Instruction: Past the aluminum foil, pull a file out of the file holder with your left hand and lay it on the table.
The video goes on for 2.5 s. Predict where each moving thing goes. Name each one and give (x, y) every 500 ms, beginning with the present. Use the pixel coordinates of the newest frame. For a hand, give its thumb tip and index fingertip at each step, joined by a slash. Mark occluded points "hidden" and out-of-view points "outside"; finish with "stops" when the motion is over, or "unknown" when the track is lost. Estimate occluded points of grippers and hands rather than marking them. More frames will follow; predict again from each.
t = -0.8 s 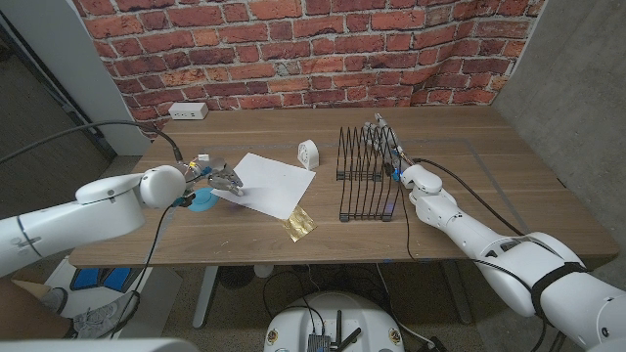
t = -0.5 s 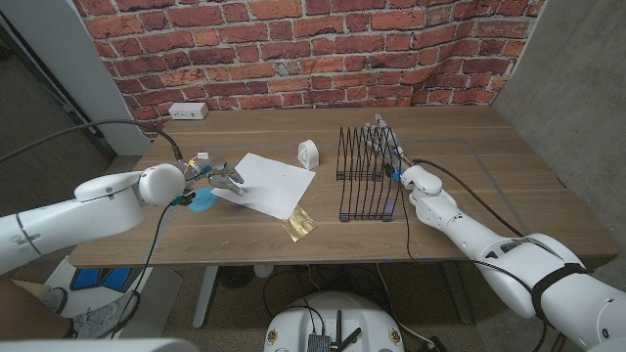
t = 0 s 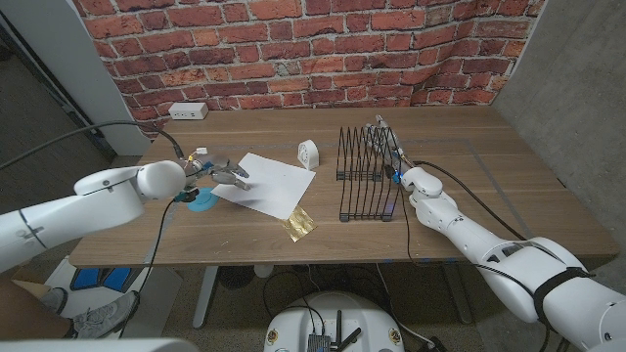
left hand: (246, 188)/(248, 176) (258, 174)/(255, 163) (261, 162)/(258, 152) (263, 151)/(261, 142) (265, 143)/(263, 134) (266, 136)/(264, 127)
right hand: (366, 130)/(378, 116) (369, 128)/(380, 114) (374, 127)/(385, 114) (378, 127)/(389, 114) (383, 128)/(394, 114) (386, 128)/(397, 114)

